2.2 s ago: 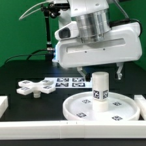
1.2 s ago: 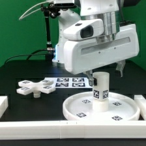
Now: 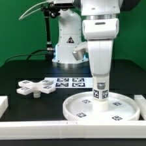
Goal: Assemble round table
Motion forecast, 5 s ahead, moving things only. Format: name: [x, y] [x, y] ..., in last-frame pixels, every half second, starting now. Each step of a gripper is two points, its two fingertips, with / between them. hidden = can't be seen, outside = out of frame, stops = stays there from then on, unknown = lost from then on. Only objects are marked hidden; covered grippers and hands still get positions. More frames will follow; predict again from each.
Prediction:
gripper: [102, 87]/[102, 79] [104, 88]/[97, 80] [104, 87]/[96, 81] [103, 86]/[97, 81] [99, 87]/[100, 81] [96, 86]/[103, 81] [94, 85]/[107, 82] [93, 85]/[109, 83] [94, 84]/[109, 84] [97, 83]/[109, 86] [101, 82]/[109, 87]

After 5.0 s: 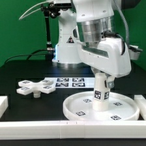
gripper: [101, 82]/[109, 87] [103, 83]/[104, 88] [105, 83]/[102, 88] [104, 81]/[105, 89] [100, 83]/[110, 88] [94, 83]/[116, 84] [92, 86]/[117, 83] [95, 88]/[118, 82] [96, 89]/[115, 81] [102, 90]/[110, 82] [103, 91]/[104, 83]

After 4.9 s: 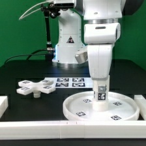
gripper: [103, 91]/[105, 83] [103, 92]/[100, 83] [102, 90]/[99, 85] [100, 90]/[101, 84] [96, 90]/[104, 84] [95, 89]/[106, 85] [92, 88]/[108, 86] [93, 87]/[108, 87] [94, 86]/[108, 88] [98, 85]/[106, 89] [101, 84]/[105, 89]

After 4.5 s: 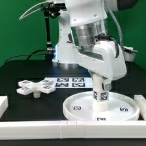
white cylindrical table leg: [101, 91] [101, 91] [102, 91] [101, 91] [101, 92] [101, 92] [101, 92] [101, 92] [101, 92] [97, 92] [91, 91]
white round tabletop: [101, 108] [101, 108] [101, 107] [101, 109] [101, 110] [101, 110] [101, 110] [101, 110] [101, 110] [97, 109] [91, 109]
gripper: [98, 85]/[106, 89] [101, 84]/[105, 89] [104, 84]/[103, 90] [105, 83]/[105, 90] [106, 80]/[117, 87] [104, 81]/[119, 86] [103, 81]/[120, 85] [99, 84]/[120, 85] [95, 85]/[119, 85] [89, 84]/[114, 83] [74, 85]/[99, 82]

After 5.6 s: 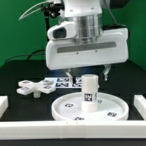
gripper: [76, 83]/[101, 80] [67, 79]/[91, 76] [65, 80]/[88, 78] [53, 79]/[75, 78] [42, 79]/[64, 78] [31, 81]/[53, 80] [27, 82]/[48, 80] [24, 84]/[46, 83] [25, 85]/[46, 84] [25, 86]/[46, 85] [26, 88]/[47, 86]

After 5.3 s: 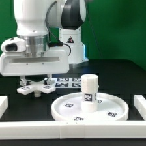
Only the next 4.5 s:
white cross-shaped table base: [37, 87] [41, 86] [63, 73] [78, 67] [84, 60] [88, 58] [91, 62] [91, 65] [91, 66] [89, 73]
gripper: [29, 88]/[44, 87] [30, 87]/[45, 87] [50, 77]/[65, 76] [70, 67]/[85, 66] [75, 59]/[92, 58] [78, 58]/[95, 57] [82, 62]/[100, 60] [82, 65]/[99, 63] [81, 66]/[99, 65] [80, 72]/[97, 71]

